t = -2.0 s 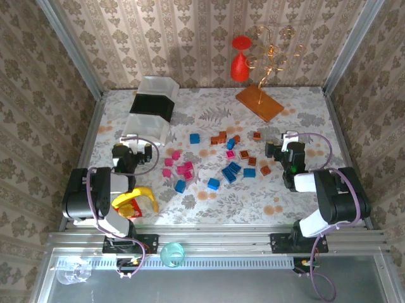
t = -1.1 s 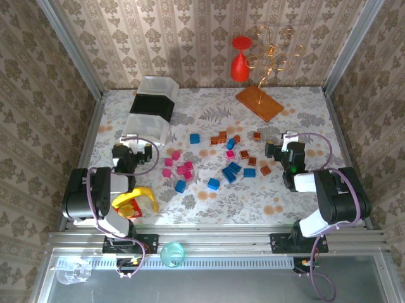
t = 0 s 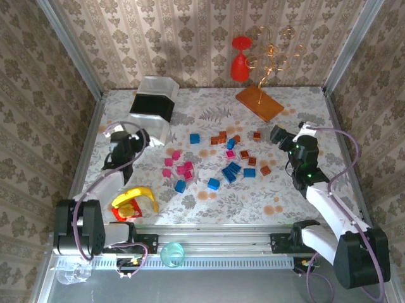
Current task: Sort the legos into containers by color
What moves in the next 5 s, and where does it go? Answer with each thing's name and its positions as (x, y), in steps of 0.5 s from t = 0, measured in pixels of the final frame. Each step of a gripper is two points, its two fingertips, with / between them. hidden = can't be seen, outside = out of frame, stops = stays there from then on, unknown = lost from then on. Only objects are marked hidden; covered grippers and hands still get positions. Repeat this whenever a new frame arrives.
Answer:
white and black three-bin container: (152, 109) (152, 109) (149, 110) (171, 116) (197, 121) stops
pink lego brick: (168, 162) (168, 162) (168, 162) (168, 162) (168, 162) (168, 162) hidden hidden hidden hidden (173, 119)
blue lego brick: (194, 138) (194, 138) (194, 138) (196, 141) (199, 145) stops
robot's left gripper: (122, 143)/(141, 132) (139, 143)/(154, 133) (136, 142)/(142, 138) (150, 136)/(155, 134) (155, 123)/(166, 121) (154, 140)/(171, 139) (164, 163)/(176, 164) (166, 160)/(173, 160) (160, 134)/(167, 134) (162, 115)/(173, 115) (161, 147)/(176, 148)
robot's right gripper: (278, 126)/(298, 133) (266, 131)/(285, 137) (267, 133)/(287, 138) (267, 134)/(287, 140) (265, 136)/(284, 141) (238, 148)/(256, 144) (223, 159)/(240, 151) (217, 161)/(233, 151) (210, 154)/(227, 146) (209, 151)/(226, 144) (216, 165)/(232, 155)

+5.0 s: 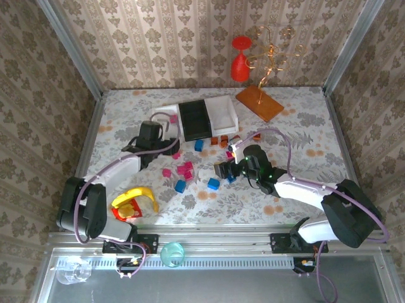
pink lego brick: (176, 155) hidden hidden hidden hidden (165, 121) (165, 121) (165, 121) hidden hidden hidden
orange lego brick: (223, 144) (223, 144) (223, 144) (223, 144) (223, 144) (223, 144) (223, 144) (223, 144) (222, 150) (220, 155) (219, 160)
orange lego brick: (214, 140) (214, 140) (214, 140) (214, 140) (214, 140) (214, 140) (214, 140) (214, 140) (213, 144) (211, 147) (210, 150)
orange lego brick: (236, 139) (236, 139) (236, 139) (236, 139) (236, 139) (236, 139) (236, 139) (236, 139) (239, 142) (242, 145) (245, 147)
robot's left gripper: (161, 141)/(176, 142) (168, 156)/(180, 157) (173, 153)/(179, 153) (168, 130)/(173, 131) (163, 112)/(168, 112) (154, 121)/(167, 121) (158, 165)/(174, 165) (163, 174)/(172, 174) (163, 159)/(170, 159) (164, 122)/(170, 122) (160, 123)/(174, 122)
robot's right gripper: (216, 164)/(232, 154) (215, 164)/(231, 154) (215, 164)/(230, 154) (215, 165)/(230, 155) (215, 165)/(230, 155) (215, 164)/(230, 155) (209, 170)/(223, 159) (204, 176)/(217, 163) (204, 176)/(217, 163) (204, 174)/(217, 161) (206, 171)/(222, 157)

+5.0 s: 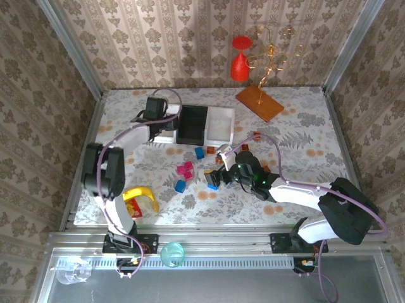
blue lego brick: (199, 153) (199, 153) (199, 153) (199, 153) (199, 153) hidden (196, 137) hidden hidden (196, 115) (196, 115)
robot's left gripper: (161, 121)/(174, 121) (167, 142)/(181, 143) (172, 153)/(185, 154) (176, 159)/(189, 161) (188, 154)/(202, 159) (194, 150)/(204, 156) (193, 146)/(200, 150) (189, 108)/(197, 111) (187, 106)/(198, 110) (174, 129)/(188, 132) (173, 174)/(189, 179)
robot's right gripper: (206, 171)/(221, 158) (220, 156)/(237, 150) (216, 142)/(227, 143) (221, 128)/(232, 129) (229, 151)/(243, 149) (229, 151)/(244, 148) (227, 151)/(242, 147) (214, 152)/(229, 145) (217, 149)/(232, 141) (221, 158)/(236, 150) (219, 162)/(235, 154)

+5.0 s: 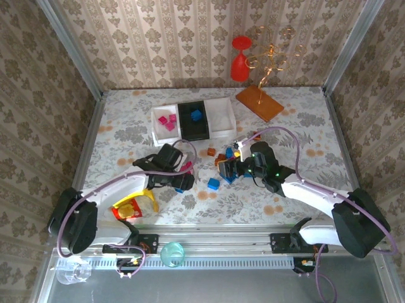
blue lego brick: (180, 186) hidden hidden hidden hidden (193, 128) stops
robot's left gripper: (174, 176)/(190, 182) (179, 185)/(186, 188) (173, 158)/(180, 159) (187, 116)/(193, 118) (189, 114)/(196, 117) (184, 116)/(197, 120) (180, 153)/(194, 156) (177, 160)/(191, 163) (174, 160)/(189, 163) (175, 153)/(189, 156) (182, 137)/(197, 140)
robot's right gripper: (219, 163)/(234, 154) (220, 165)/(235, 157) (220, 165)/(235, 156) (221, 165)/(236, 157) (221, 164)/(236, 156) (222, 164)/(238, 156) (216, 164)/(231, 158) (213, 166)/(225, 162) (209, 163)/(218, 160) (209, 153)/(215, 151) (216, 118)/(222, 118)

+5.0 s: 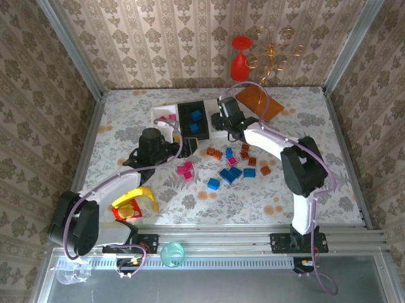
orange lego brick: (210, 151) (210, 151) (210, 151) (210, 151) hidden hidden hidden hidden (216, 111) stops
robot's left gripper: (182, 137)/(197, 140) (183, 139)/(197, 141) (182, 150)/(196, 153) (173, 152)/(188, 154) (168, 152)/(184, 153) (169, 152)/(184, 154) (184, 138)/(198, 141) (189, 131)/(203, 134) (180, 147)/(195, 151) (171, 157)/(187, 160) (167, 155)/(183, 158)
robot's right gripper: (215, 119)/(222, 118) (214, 109)/(223, 109) (223, 137)/(237, 134) (203, 154)/(217, 146) (205, 156)/(213, 149) (204, 155)/(208, 152) (216, 120)/(221, 119) (211, 107)/(218, 106) (219, 127)/(231, 124) (207, 161)/(219, 153) (206, 160)/(218, 150)

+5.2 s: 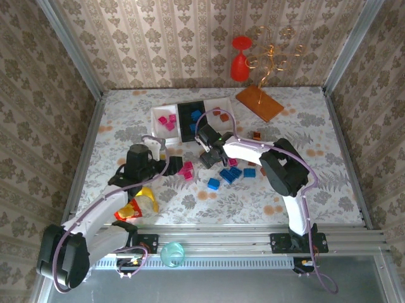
blue lego brick: hidden hidden hidden (232, 153) (232, 153) (232, 153) hidden hidden hidden (188, 122) (189, 121)
robot's left gripper: (165, 156)/(181, 158) (162, 155)/(178, 157) (174, 155)/(188, 158) (184, 149)/(198, 153) (183, 154)/(198, 157) (188, 162)/(202, 168) (190, 160)/(204, 167) (172, 155)/(188, 158) (162, 151)/(178, 151) (164, 153)/(180, 153) (192, 175)/(207, 183)
robot's right gripper: (208, 161)/(220, 151) (209, 163)/(216, 158) (212, 138)/(218, 136) (216, 110)/(223, 109) (215, 117)/(227, 115) (227, 146)/(241, 142) (228, 153)/(236, 151) (216, 141)/(221, 140) (191, 109)/(196, 109) (187, 110)/(196, 110) (218, 129)/(232, 126)

